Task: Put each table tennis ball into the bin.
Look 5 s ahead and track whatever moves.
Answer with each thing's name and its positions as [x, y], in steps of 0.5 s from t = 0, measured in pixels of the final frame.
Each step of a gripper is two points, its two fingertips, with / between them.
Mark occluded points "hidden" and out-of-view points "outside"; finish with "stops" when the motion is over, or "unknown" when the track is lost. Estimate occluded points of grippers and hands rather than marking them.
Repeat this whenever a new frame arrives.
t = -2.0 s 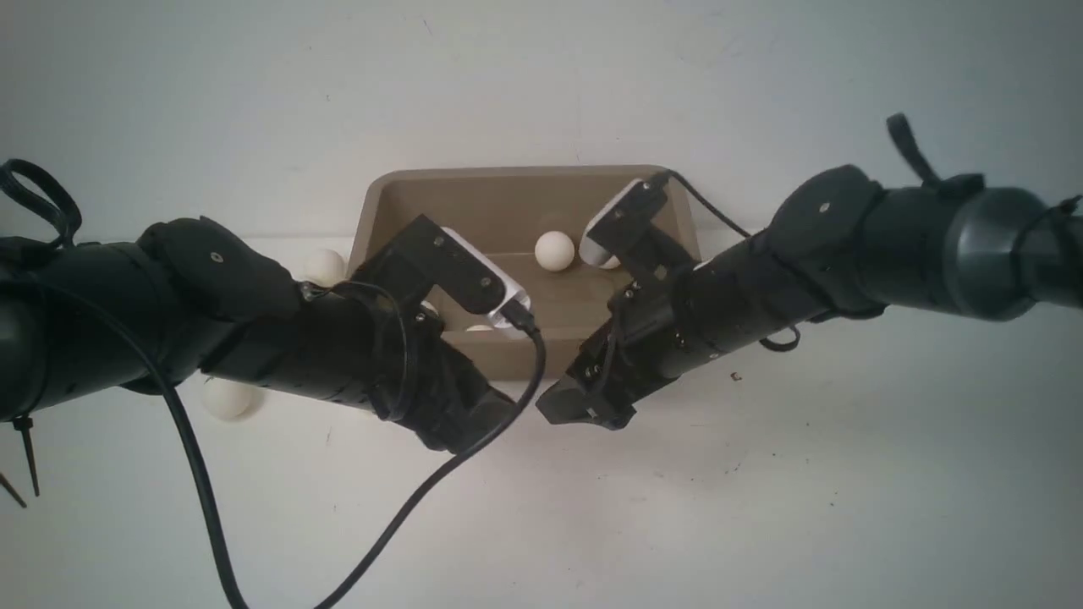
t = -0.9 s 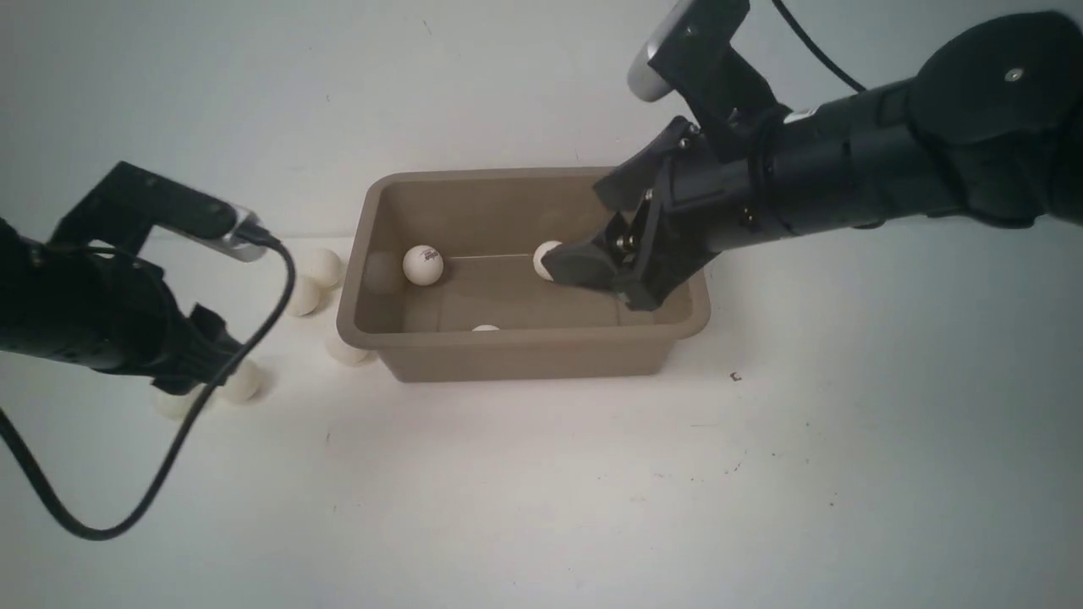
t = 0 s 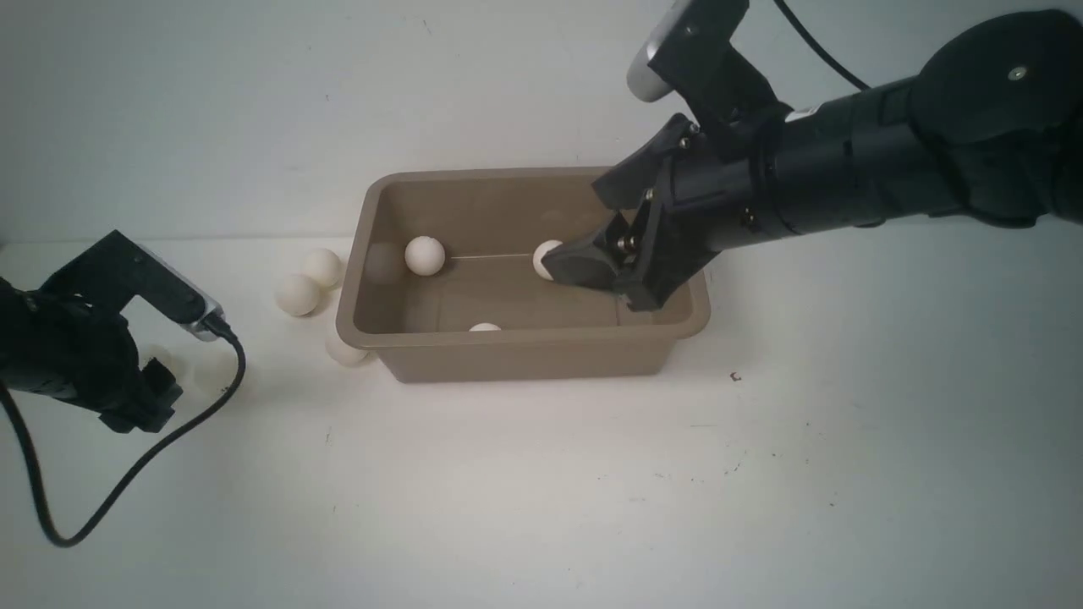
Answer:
white table tennis ball: [164, 365] [162, 350] [161, 342] [145, 340] [137, 342] [136, 345] [134, 347] [142, 348] [164, 348] [306, 229] [431, 274]
robot's left gripper: [125, 350]/[172, 389] [112, 338]/[162, 375] [146, 364]/[147, 365] [153, 232]/[157, 236] [98, 249]/[151, 268] [91, 269]/[137, 272] [88, 304]/[134, 308] [100, 332]/[144, 336] [162, 327]/[196, 335] [306, 187]/[335, 201] [429, 241]/[453, 269]
robot's right gripper: [556, 263]/[598, 197] [554, 261]/[597, 196] [549, 265]/[591, 202] [543, 260]/[585, 197] stops

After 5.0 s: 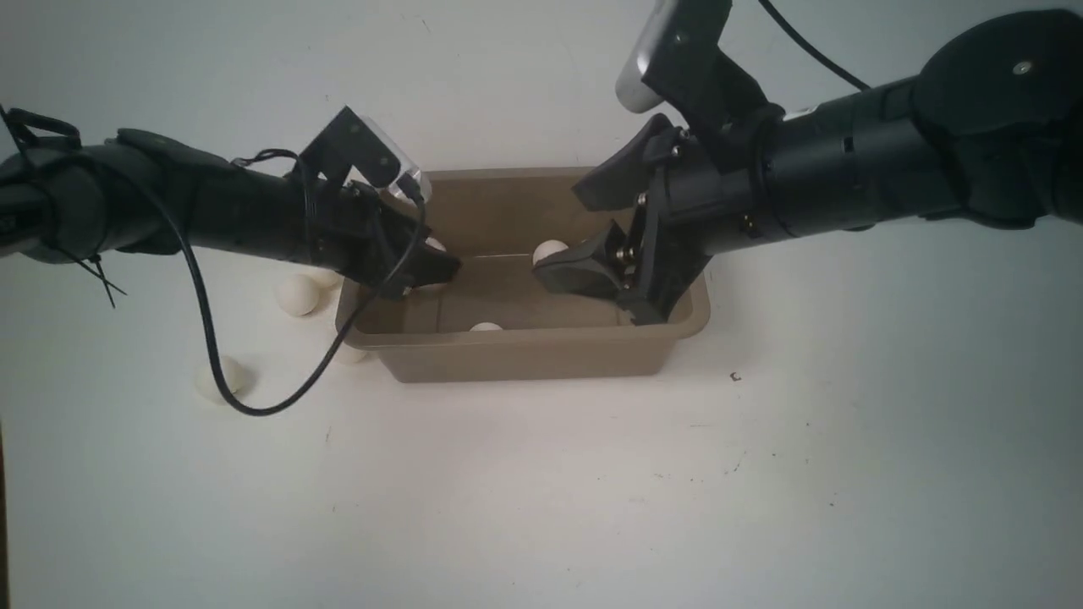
white table tennis ball: [431, 274] [476, 310] [526, 291] [570, 289] [591, 289] [585, 289] [570, 289] [555, 289] [539, 291] stops
white table tennis ball: [218, 377] [218, 377] [218, 377] [218, 377] [218, 377] [247, 381] [322, 308] [396, 236] [419, 285] [425, 289] [426, 312]
robot's left gripper: [429, 241]/[453, 269] [248, 152]/[288, 181] [217, 297]/[231, 335] [198, 333]/[231, 349] [191, 343]/[229, 351] [238, 374]/[272, 385] [224, 343]/[255, 358] [387, 205]/[412, 218] [443, 235]/[477, 261] [264, 192]/[299, 230] [237, 238]/[259, 281]

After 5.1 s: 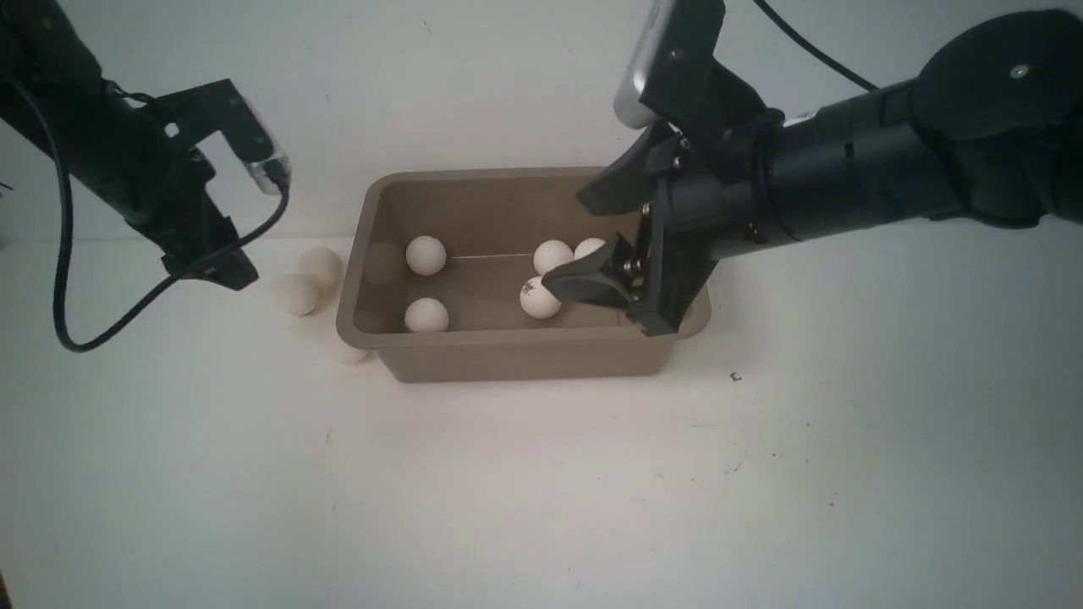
white table tennis ball: [426, 318] [414, 338] [411, 350] hidden hidden hidden hidden hidden hidden hidden hidden
white table tennis ball: [298, 294] [298, 294] [298, 294] [303, 294] [351, 299] [409, 306] [467, 312] [491, 310] [503, 307] stops
white table tennis ball: [347, 342] [347, 342] [347, 342] [347, 342] [347, 342] [347, 342] [347, 342] [347, 342] [347, 342] [347, 342] [329, 292]
robot's left gripper: [221, 235]/[245, 277] [265, 264]/[306, 281] [272, 272]/[309, 286] [288, 284]/[315, 295] [277, 234]/[304, 249] [436, 245]/[451, 269] [306, 140]/[340, 176] [260, 247]/[268, 289] [323, 309]/[326, 346] [345, 326]/[348, 362] [346, 336]/[352, 357]

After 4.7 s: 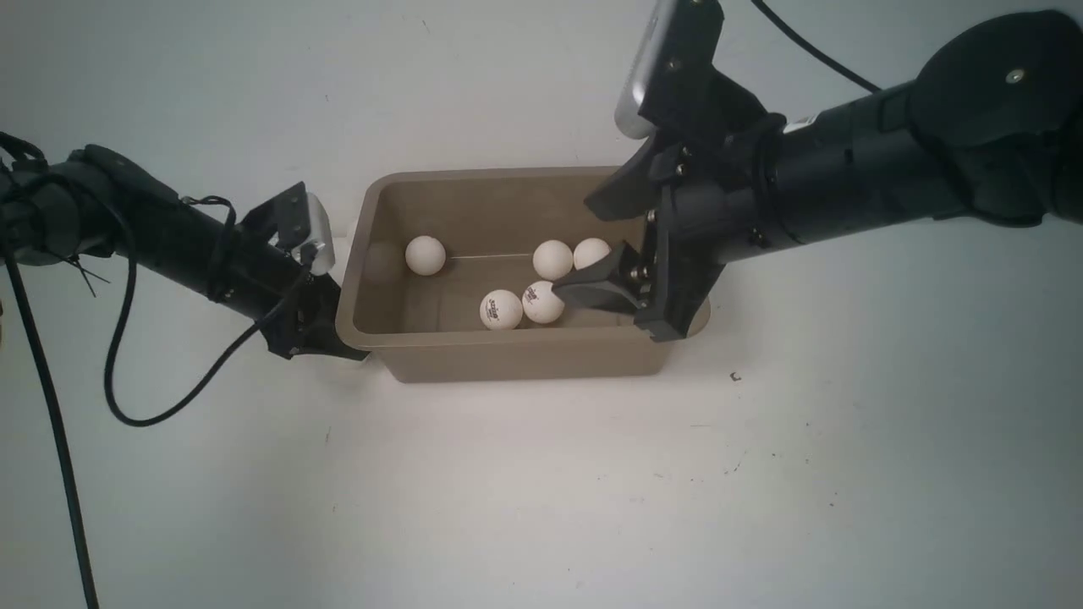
white table tennis ball: hidden hidden hidden hidden hidden hidden [369, 232] hidden hidden [356, 199] [377, 184]
white table tennis ball: [347, 342] [318, 258] [329, 183] [423, 238] [446, 296] [454, 309] stops
robot's left gripper: [360, 329]/[364, 354] [323, 329]/[328, 350] [342, 153]/[353, 175] [461, 234]/[468, 256] [308, 123]/[333, 148] [266, 195]/[279, 227] [323, 221]/[333, 254] [346, 209]/[360, 243] [371, 232]/[383, 253] [321, 206]/[331, 226] [415, 190]/[420, 213]

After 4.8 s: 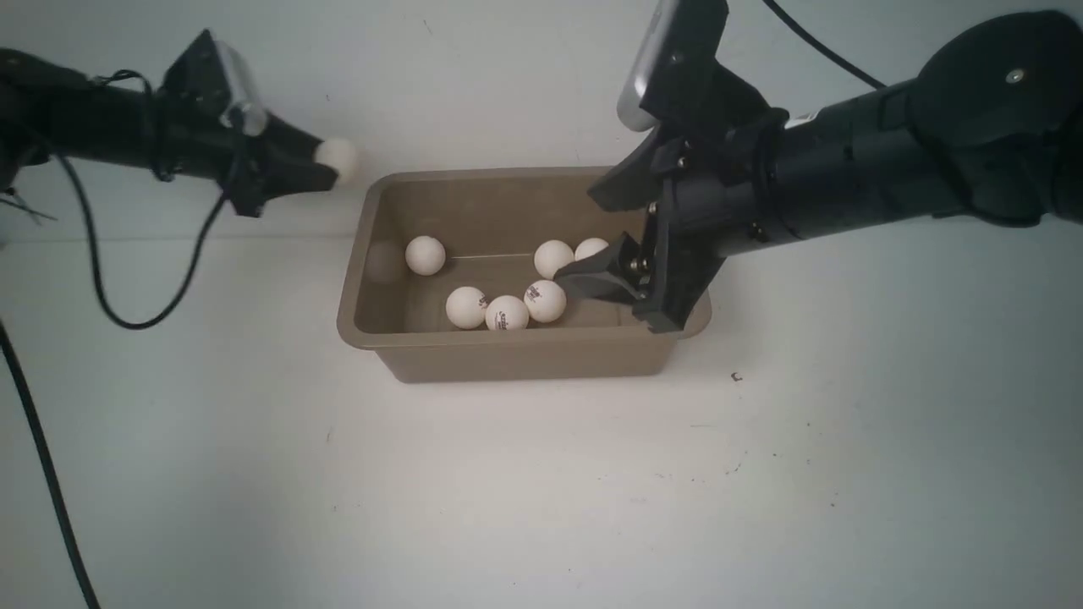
white table tennis ball: [545, 301] [564, 306] [580, 307] [591, 301] [581, 287] stops
white table tennis ball: [506, 316] [521, 328] [543, 337] [575, 342] hidden [572, 342] [561, 341] stops
white table tennis ball: [337, 161] [438, 219] [490, 254] [465, 255] [484, 260] [498, 261] stops
white table tennis ball: [465, 308] [455, 321] [464, 320] [503, 301] [525, 283] [536, 272] [535, 275] [532, 280] stops
white table tennis ball: [553, 259] [556, 259] [568, 258] [591, 257] [581, 257] stops
white table tennis ball: [592, 257] [609, 255] [622, 253] stops
robot's left gripper: [327, 161]/[336, 184] [450, 233]/[458, 270] outside/[389, 29] outside outside outside outside outside outside outside outside
robot's right gripper: [566, 277]/[595, 203] [576, 240]/[609, 166] outside outside outside [1002, 588]/outside outside/[1081, 560] outside/[1042, 596] outside outside outside

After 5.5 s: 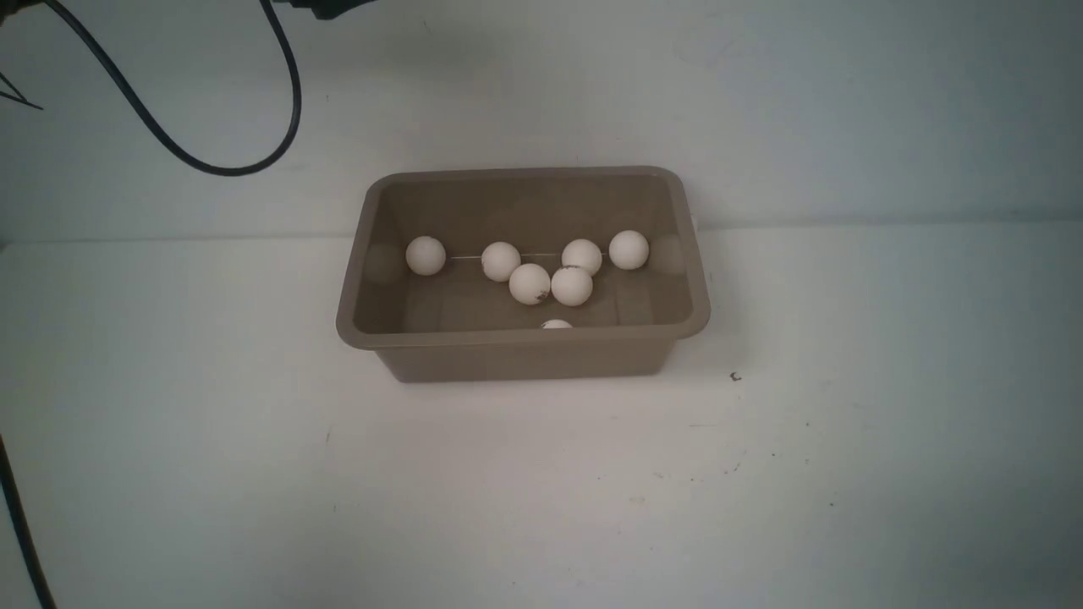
robot's left gripper: outside outside outside outside [291, 71]/[346, 87] outside [102, 411]/[174, 433] [152, 583]/[216, 601] [140, 551]/[206, 569] outside outside

